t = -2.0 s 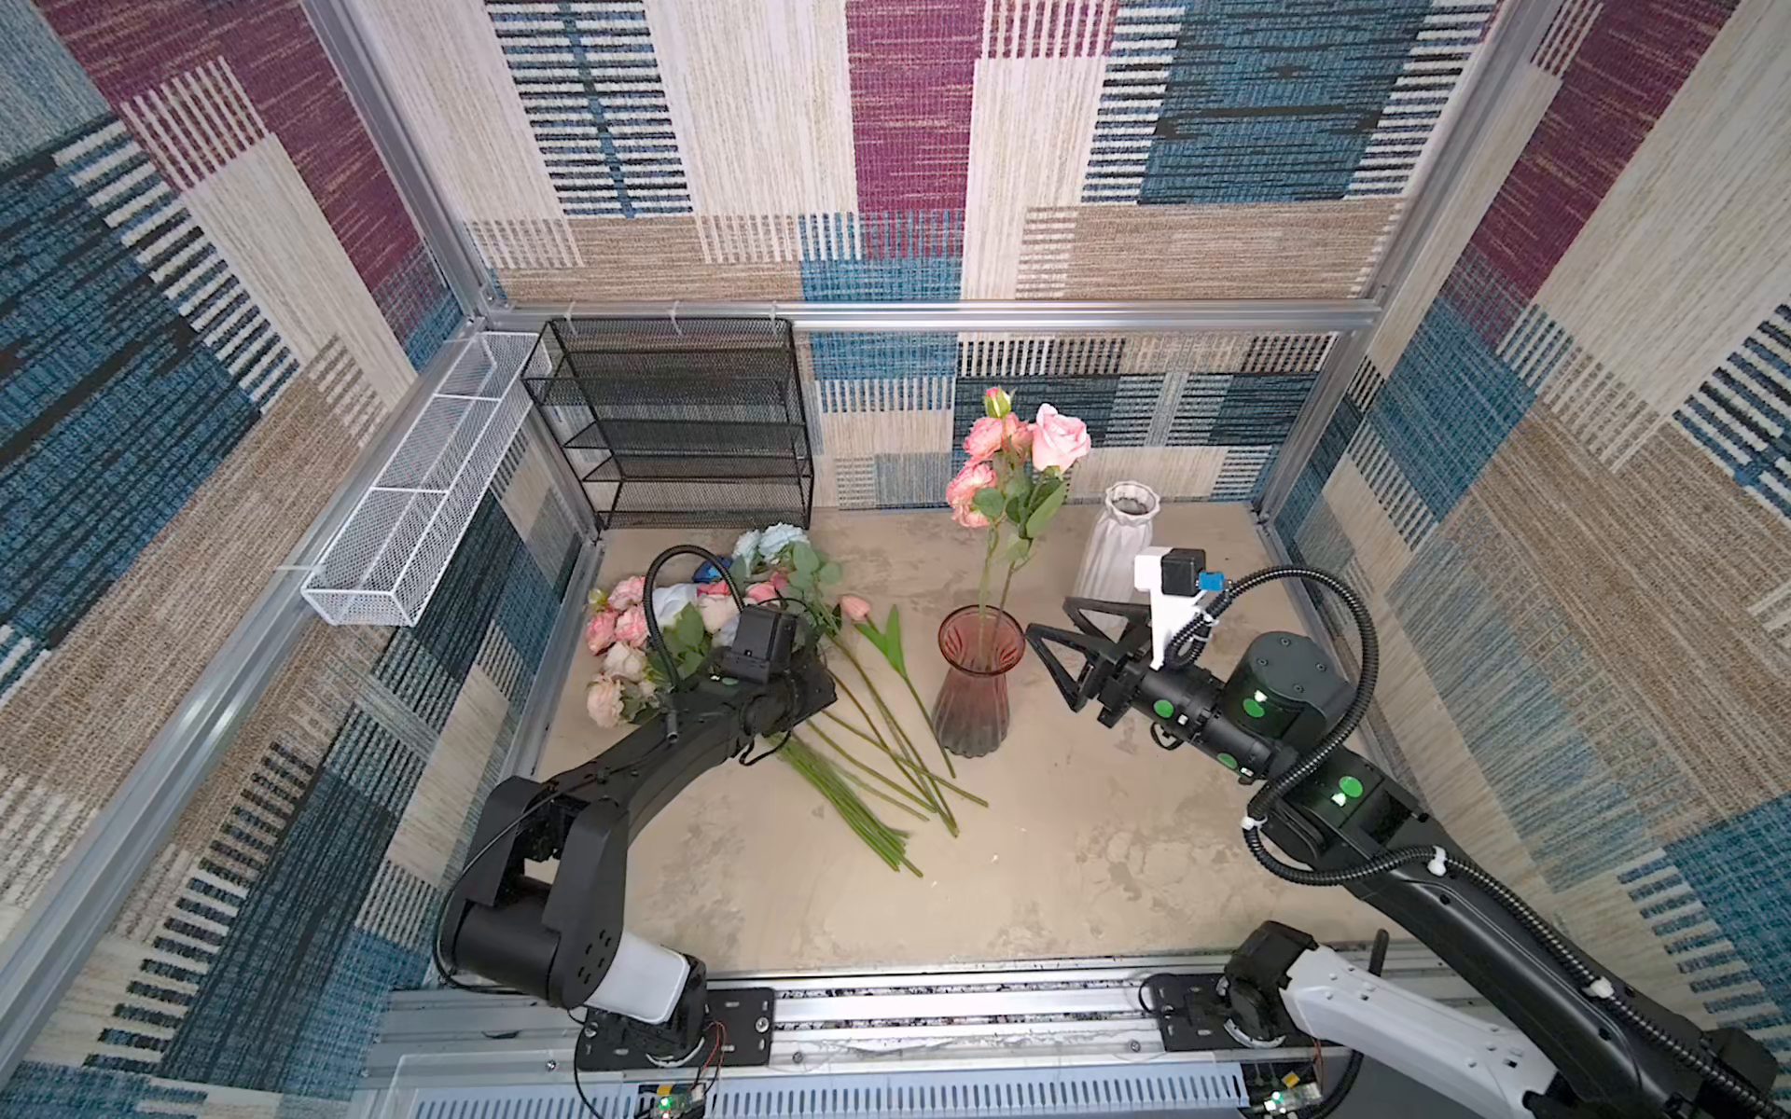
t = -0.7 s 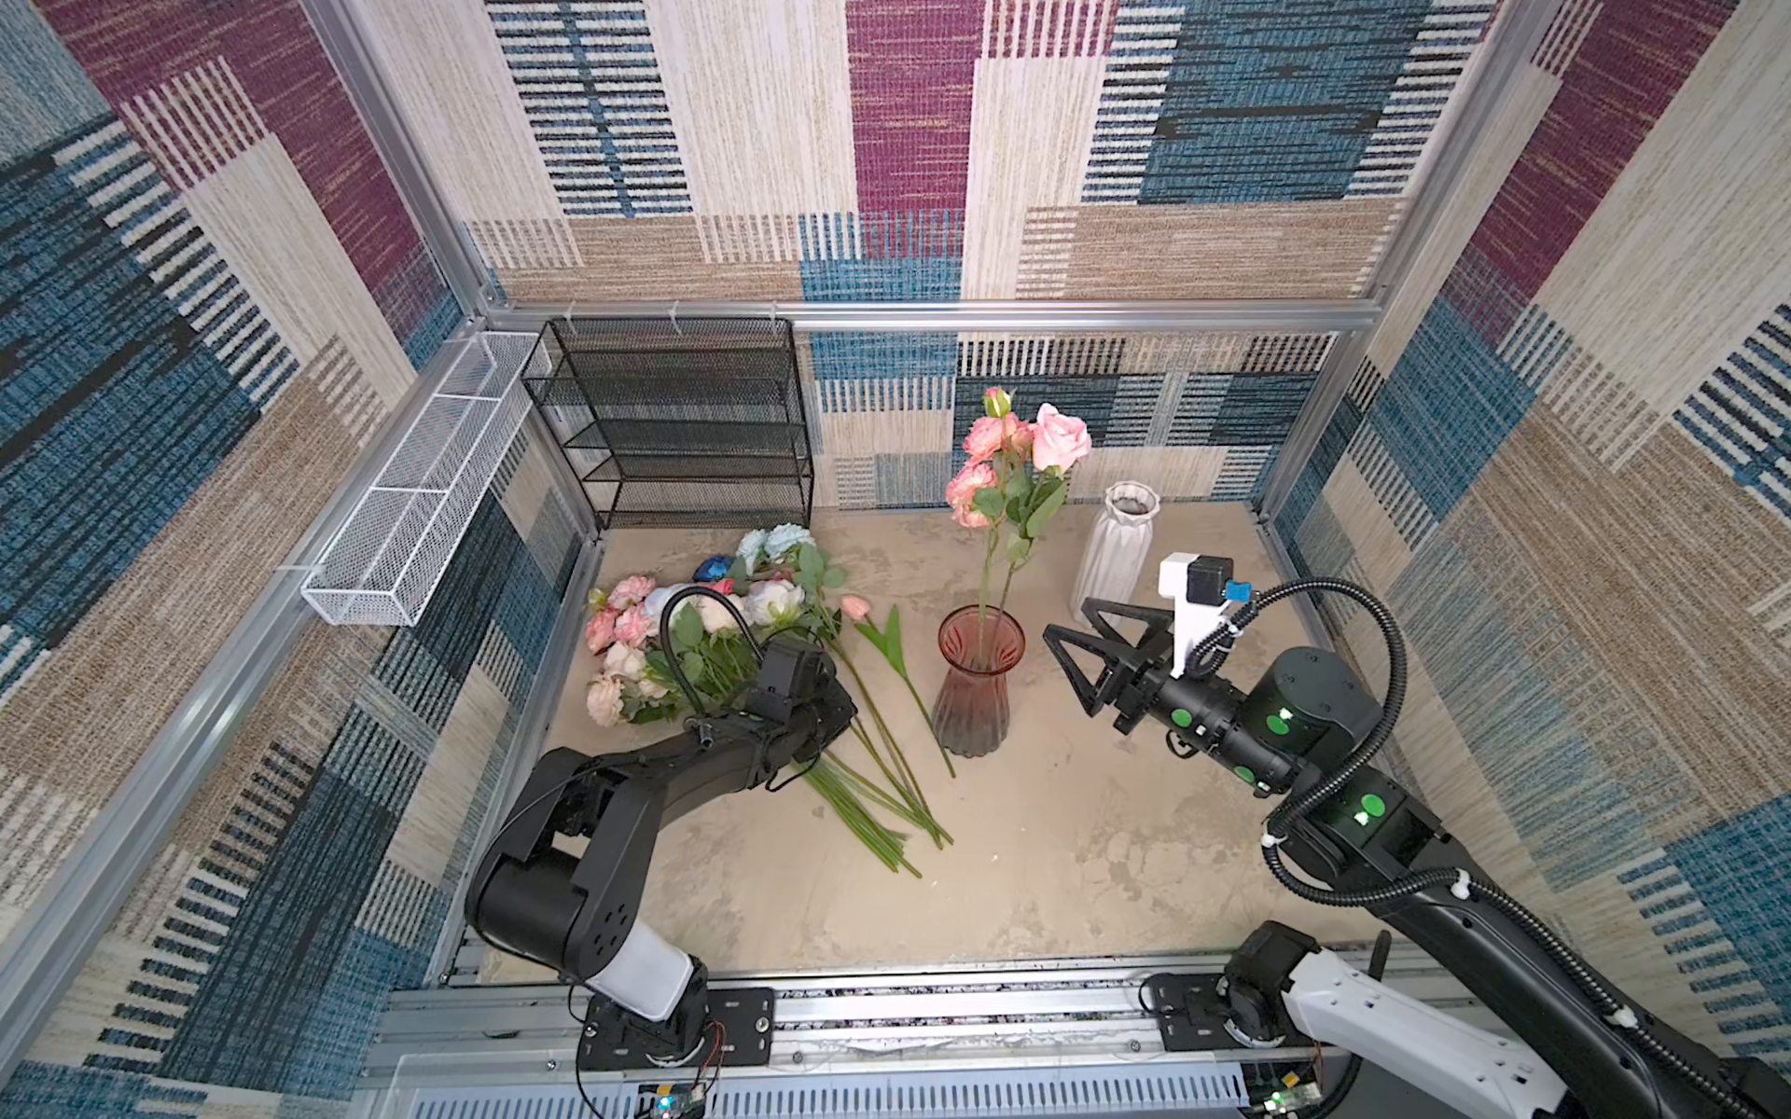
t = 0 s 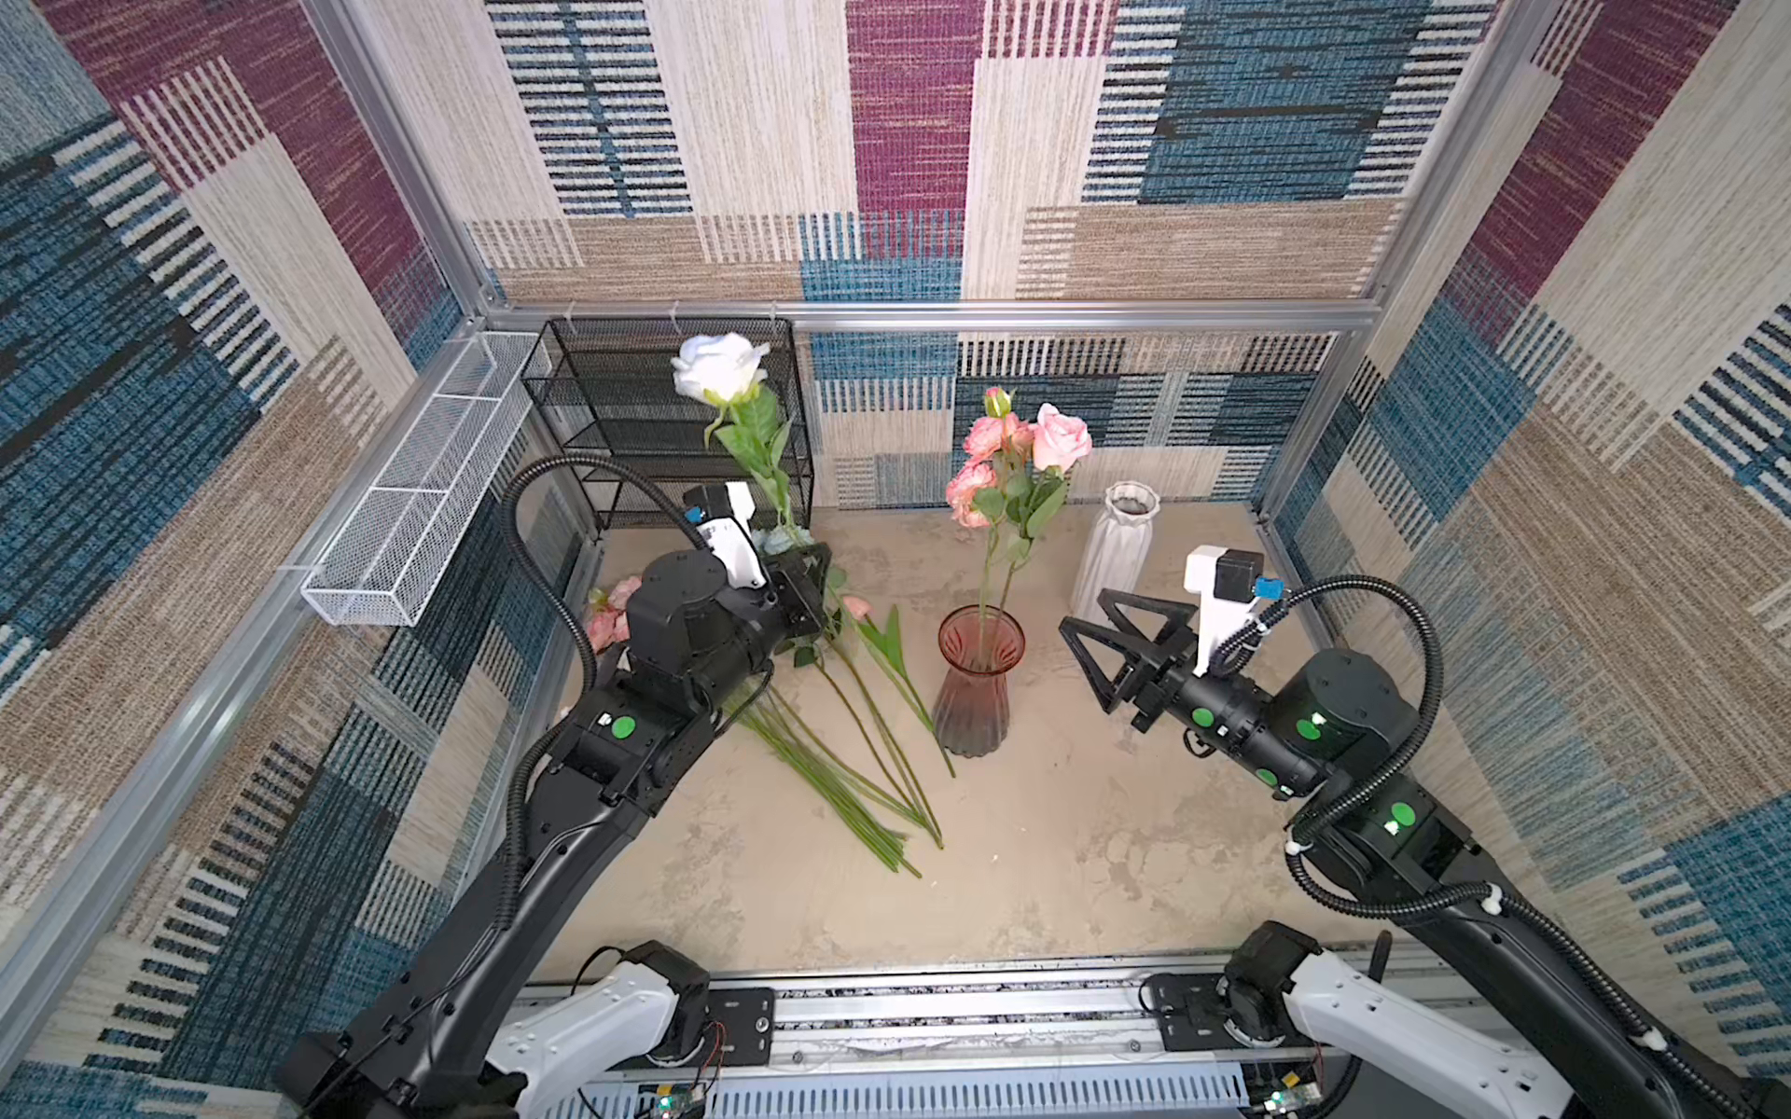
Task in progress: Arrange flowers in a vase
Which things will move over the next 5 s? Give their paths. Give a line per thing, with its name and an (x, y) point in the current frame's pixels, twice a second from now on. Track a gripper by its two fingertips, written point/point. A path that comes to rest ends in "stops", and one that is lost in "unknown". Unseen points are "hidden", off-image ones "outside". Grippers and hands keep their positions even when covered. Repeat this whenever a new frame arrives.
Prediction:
small white rose: (775, 498) (865, 490) (956, 483) (963, 533) stops
pale blue rose: (756, 705) (756, 705) (756, 705) (756, 705) (756, 705) (756, 705) (756, 705) (754, 695) (747, 690) (736, 694) (749, 662)
left gripper: (817, 551)/(825, 548) (886, 546)/(894, 544) (954, 541)/(963, 541) (944, 547)/(979, 553) (830, 615)/(865, 617) (771, 684)/(805, 675) (746, 721)/(777, 707) (749, 714)/(766, 705) (751, 708)/(759, 702) (743, 713)/(752, 708) (760, 698)/(768, 695)
right gripper: (1061, 621)/(1103, 593) (1063, 621)/(1105, 592) (1066, 621)/(1108, 591) (1066, 621)/(1113, 590) (1062, 634)/(1105, 606) (1061, 642)/(1103, 614) (1059, 643)/(1101, 615) (1061, 640)/(1105, 612) (1064, 639)/(1108, 611) (1065, 640)/(1108, 612) (1031, 654)/(1068, 621)

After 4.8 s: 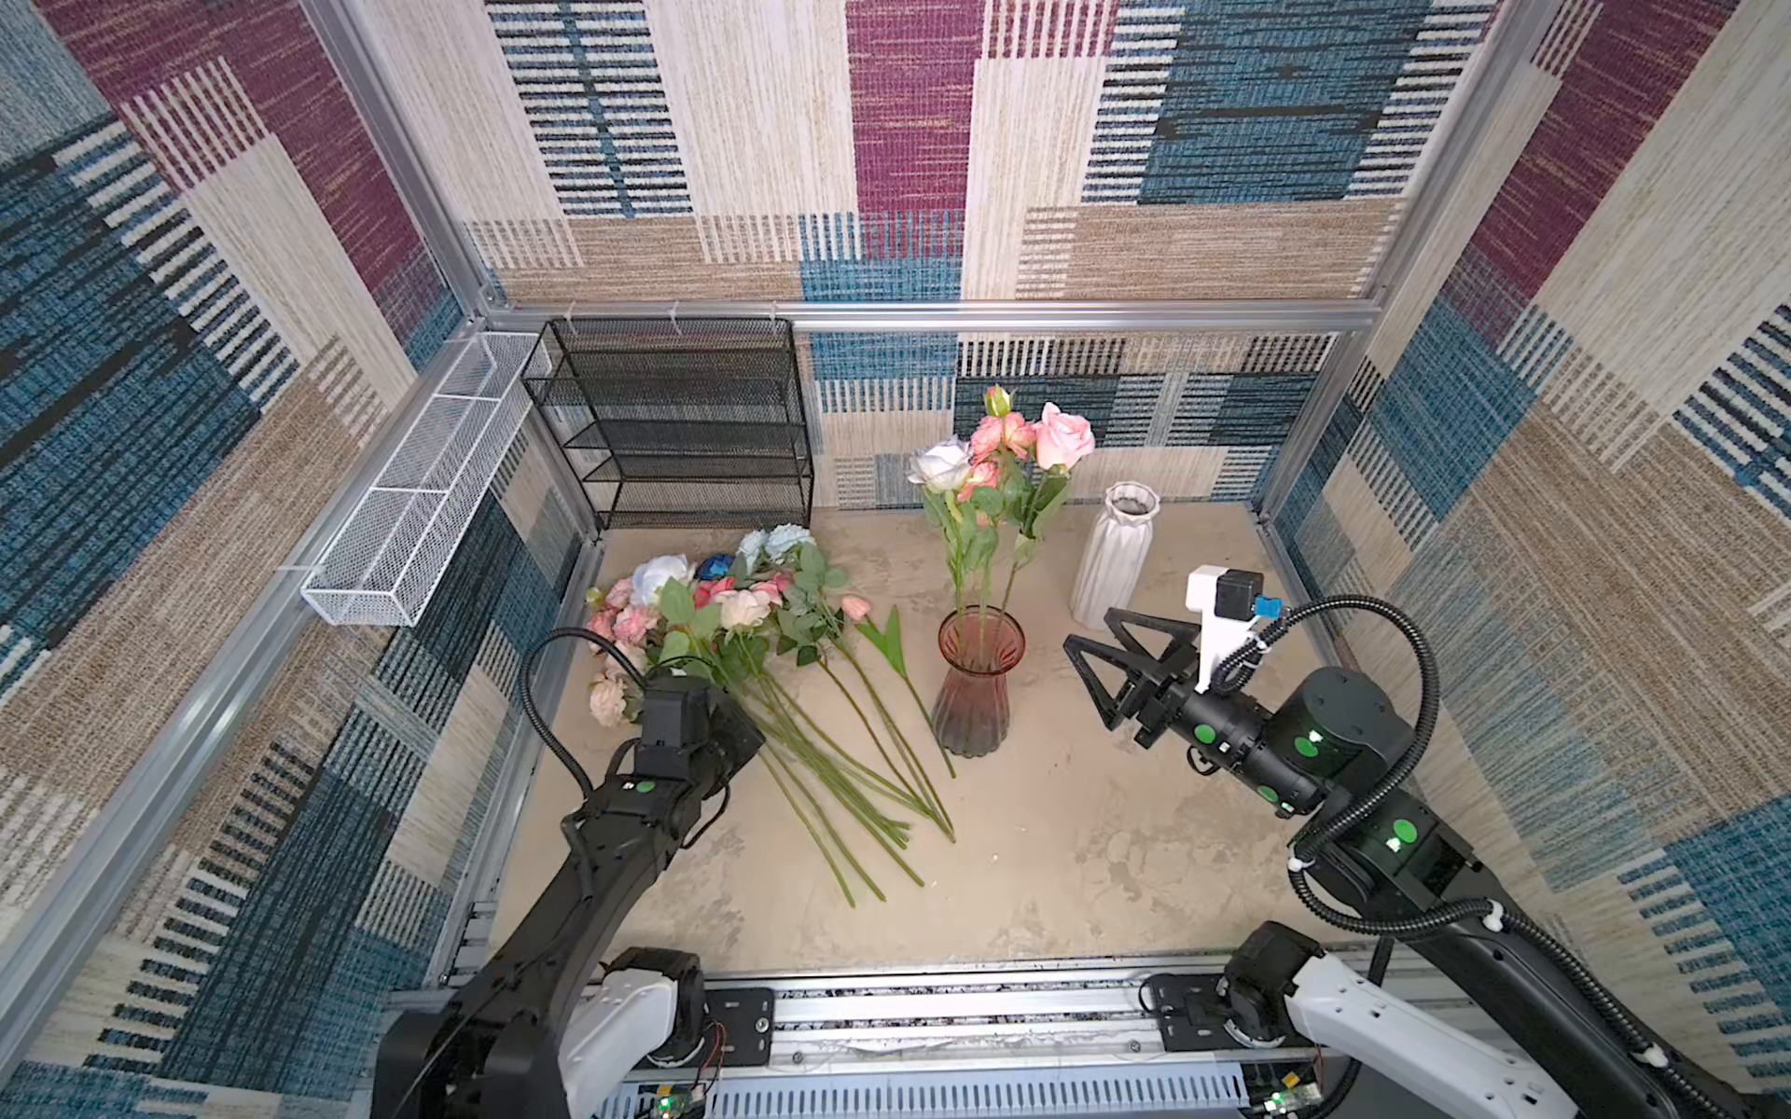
pale blue rose: (730, 697) (777, 609) (824, 522) (851, 483) (967, 429) (1055, 399) (1004, 463) (981, 517) stops
coral pink rose: (761, 725) (761, 725) (761, 725) (761, 725) (761, 725) (761, 725) (761, 725) (761, 725) (761, 725) (758, 703) (748, 638)
left gripper: (739, 716)/(747, 711) (791, 672)/(800, 671) (844, 628)/(852, 631) (872, 608)/(883, 617) (837, 627)/(867, 635) (785, 657)/(836, 660) (772, 673)/(823, 673) (775, 685)/(820, 685) (766, 731)/(801, 731) (759, 734)/(788, 729) (761, 695)/(775, 692)
right gripper: (1066, 641)/(1108, 613) (979, 674)/(1007, 634) (891, 708)/(905, 655) (851, 701)/(859, 671) (918, 617)/(923, 610) (991, 545)/(996, 539) (990, 584)/(1010, 568) (993, 629)/(1036, 597) (1016, 651)/(1057, 624) stops

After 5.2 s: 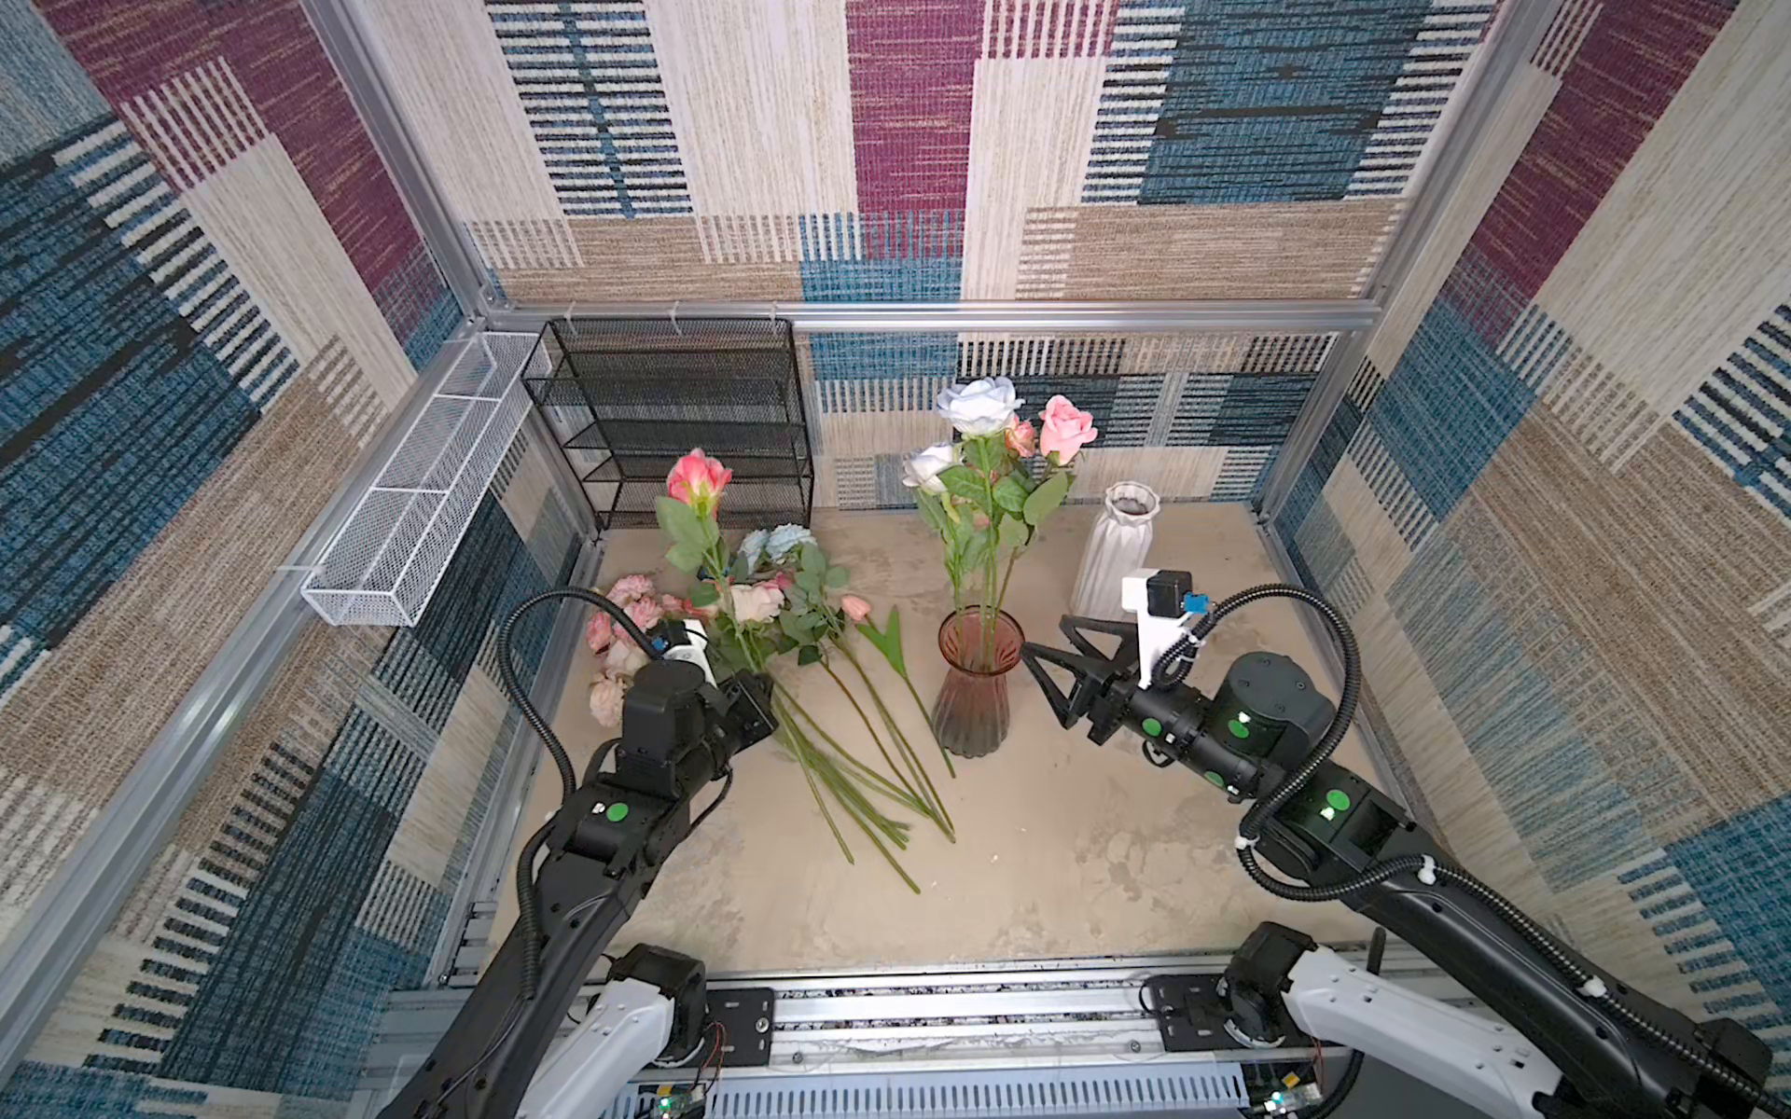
coral pink rose: (744, 613) (830, 598) (917, 583) (1012, 543) (1102, 473) (1111, 434) (1094, 424) (1117, 405) (1098, 421) (1003, 482) (928, 523)
left gripper: (761, 680)/(770, 677) (818, 689)/(829, 693) (875, 699)/(888, 709) (880, 690)/(908, 709) (808, 662)/(865, 687) (759, 672)/(818, 680) stops
right gripper: (1024, 646)/(1063, 618) (978, 645)/(1003, 625) (932, 644)/(943, 631) (935, 611)/(938, 602) (1002, 530)/(1008, 523) (1025, 465)/(1032, 460) (1011, 466)/(1018, 460) (1021, 458)/(1027, 452) (1016, 470)/(1021, 464) (984, 521)/(991, 515) (982, 579)/(1009, 559)

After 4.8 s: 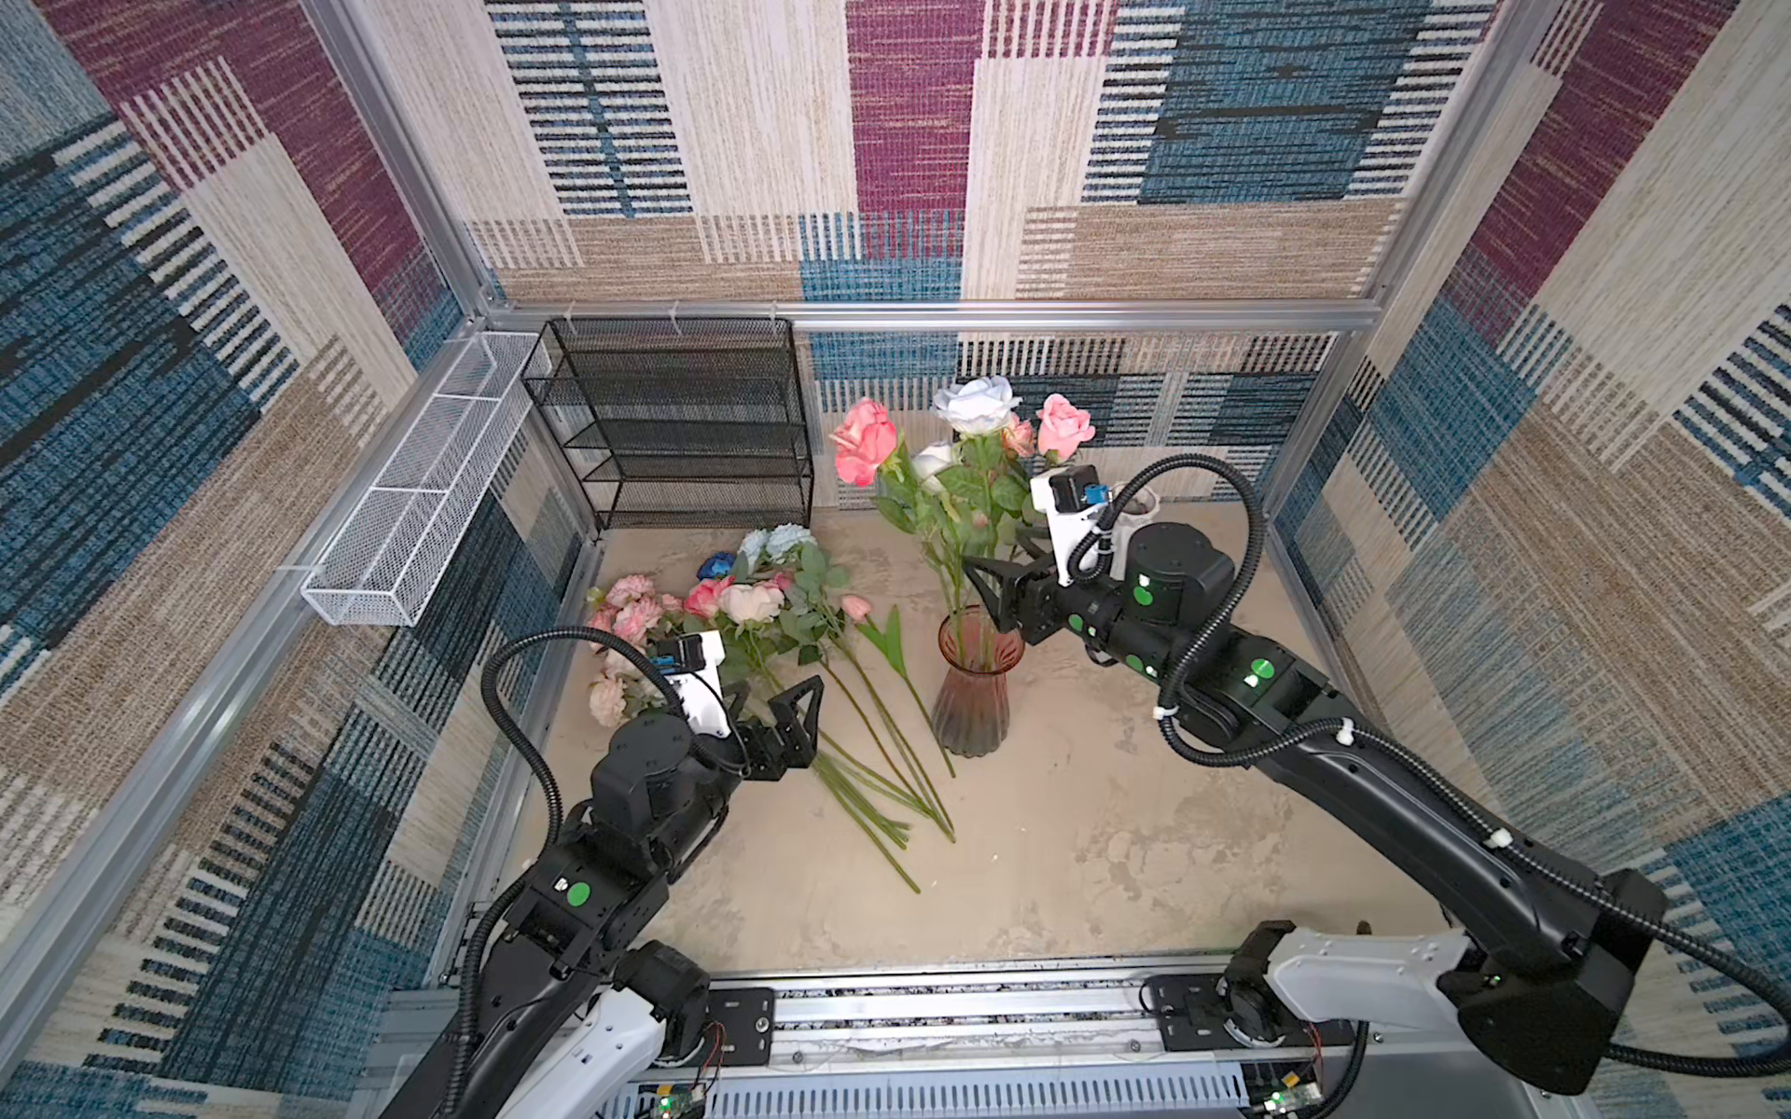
large cream rose: (803, 711) (803, 711) (803, 711) (799, 704) (781, 673) (779, 652) (802, 644) (814, 641) (820, 617) (945, 549) (1081, 397)
left gripper: (764, 674)/(823, 680) (765, 675)/(805, 674) (767, 693)/(799, 684) (766, 695)/(792, 684) (765, 671)/(780, 666) (776, 653)/(784, 652) (805, 642)/(814, 646) (823, 638)/(832, 643) (818, 636)/(833, 650) (786, 615)/(820, 628) (744, 616)/(781, 608)
right gripper: (963, 565)/(971, 557) (1005, 595)/(1048, 566) (1017, 605)/(1056, 580) (1020, 611)/(1057, 582) (1014, 615)/(1056, 584) (972, 641)/(1011, 604) (875, 699)/(900, 652) (818, 718)/(837, 674) (818, 697)/(824, 686) (921, 624)/(924, 615) (1046, 501)/(1051, 496)

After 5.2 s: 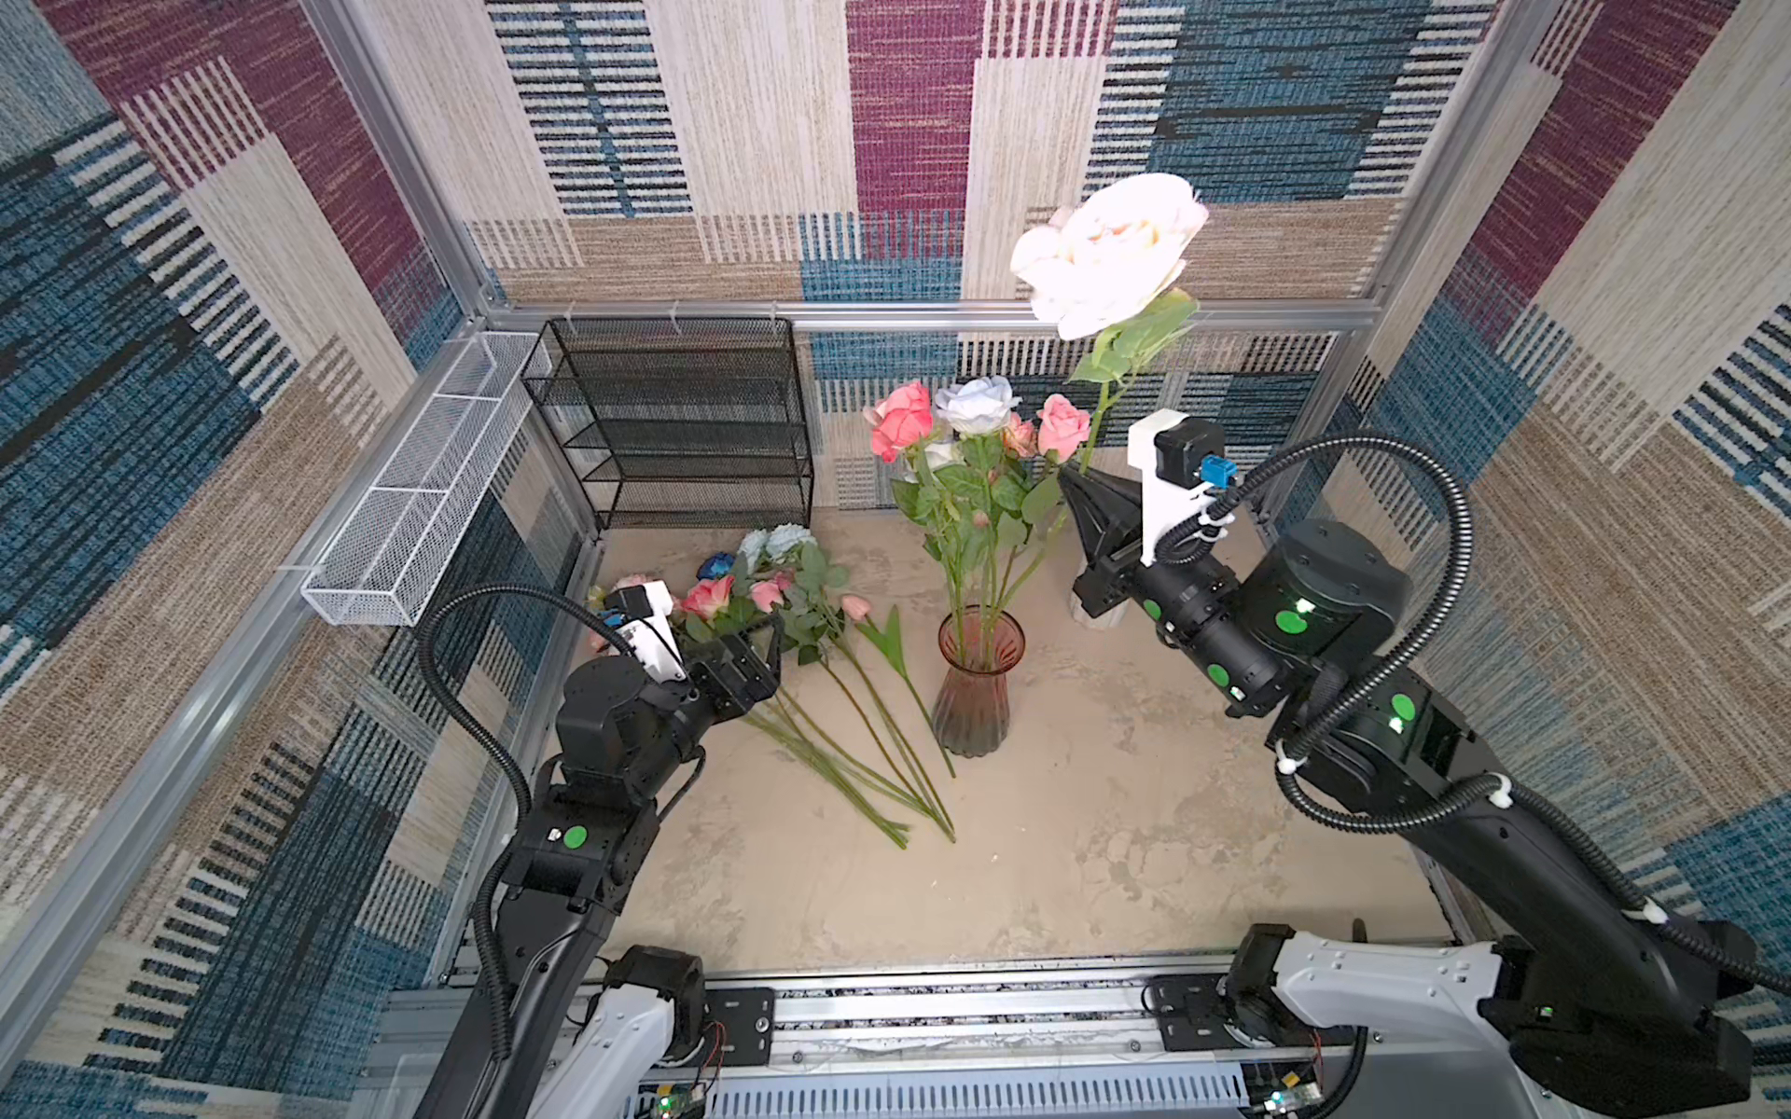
large cream rose: (1086, 380) (979, 481) (959, 513) (951, 526) stops
peach rose: (744, 713) (744, 713) (744, 713) (744, 713) (744, 713) (739, 705) (743, 622) (791, 460) (892, 353) (950, 365) (971, 483)
left gripper: (744, 621)/(781, 615) (744, 629)/(784, 624) (742, 643)/(780, 640) (743, 678)/(778, 671) (746, 707)/(778, 697) (747, 707)/(765, 699) (763, 643)/(771, 639) (826, 532)/(837, 533) (923, 450)/(935, 453) (973, 454)/(983, 457) (957, 504)/(986, 512)
right gripper: (1058, 473)/(1063, 467) (988, 554)/(996, 548) (984, 592)/(1020, 568) (997, 612)/(1043, 586) (1011, 617)/(1054, 595) (1015, 618)/(1055, 596) (1019, 617)/(1058, 593) (1023, 612)/(1063, 587) (1030, 608)/(1071, 585) stops

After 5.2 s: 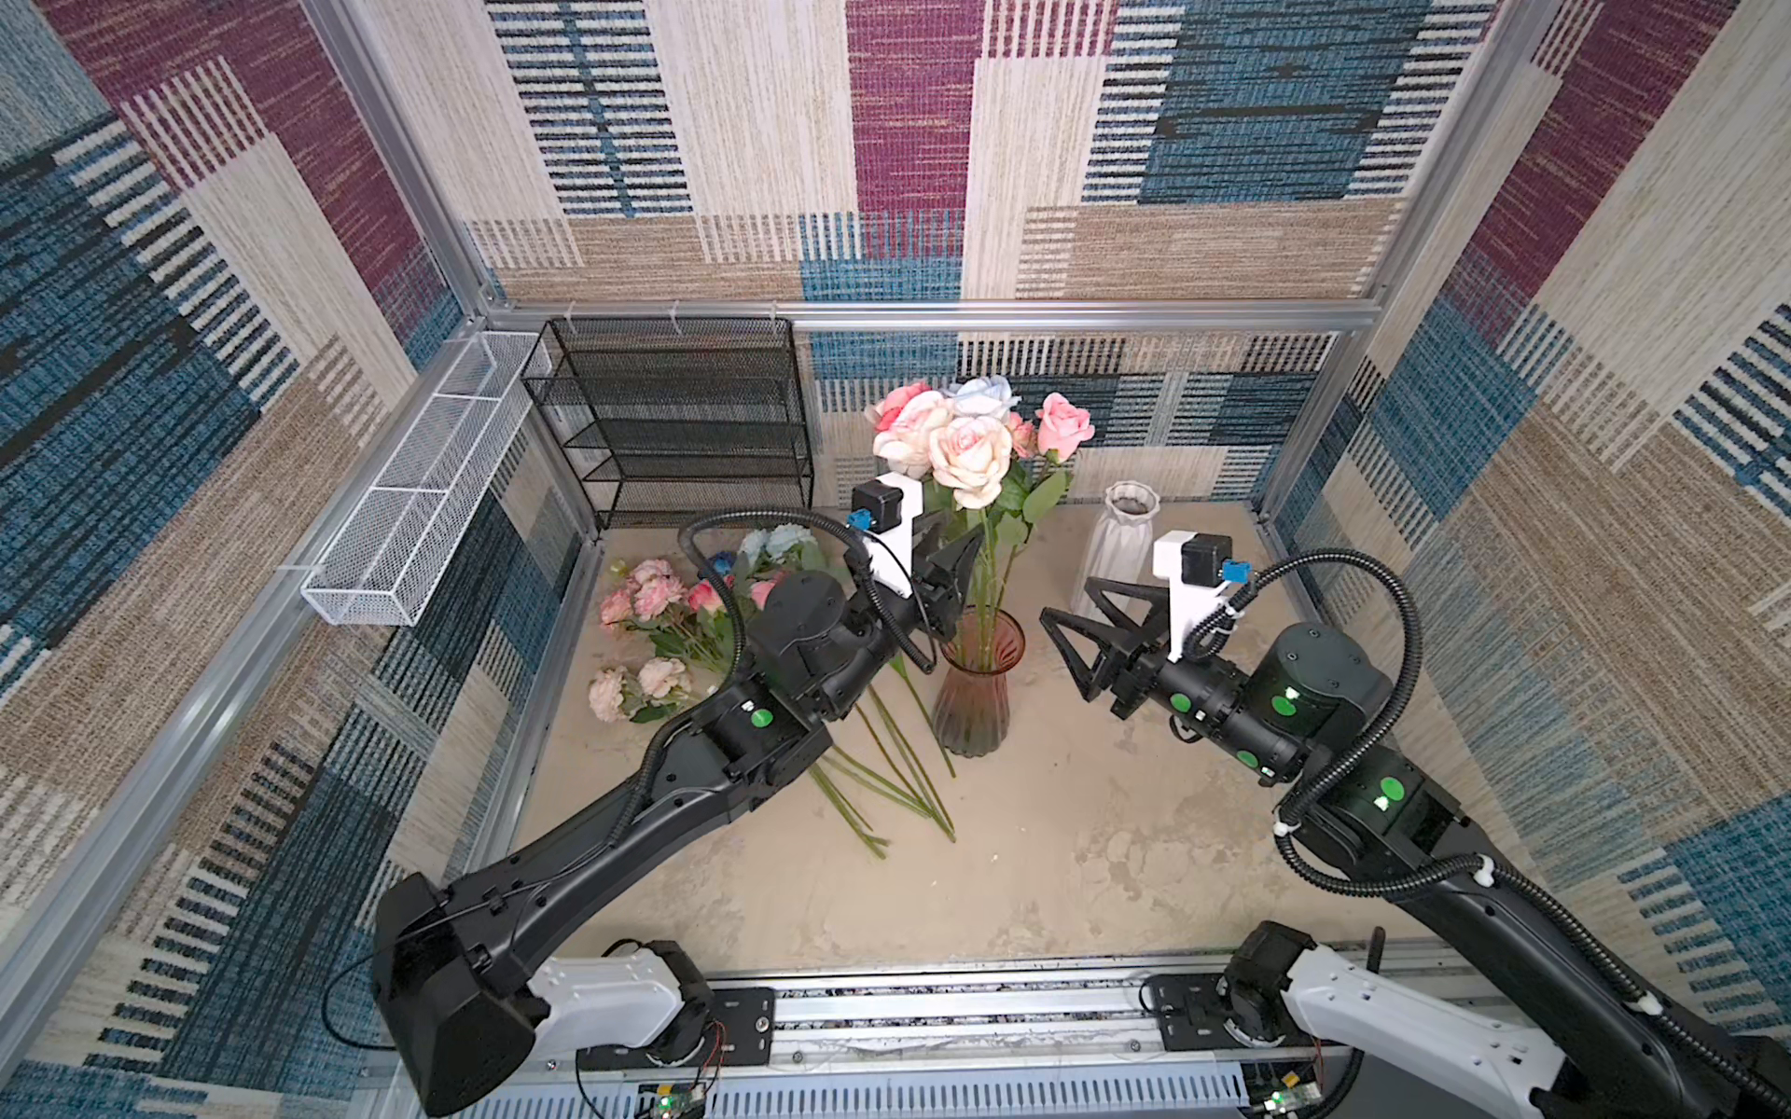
pink multi-bloom flower stem: (722, 671) (722, 671) (722, 671) (722, 671) (712, 653) (697, 599) (757, 464) (868, 285) (909, 284) (947, 374) (957, 442)
left gripper: (940, 523)/(982, 534) (828, 623)/(865, 627) (756, 687)/(789, 684) (744, 698)/(775, 689) (739, 682)/(756, 674) (734, 635)/(742, 631) (801, 559)/(809, 558) (918, 470)/(926, 473) (944, 442)/(953, 444) (950, 510)/(959, 512) (951, 565)/(963, 568)

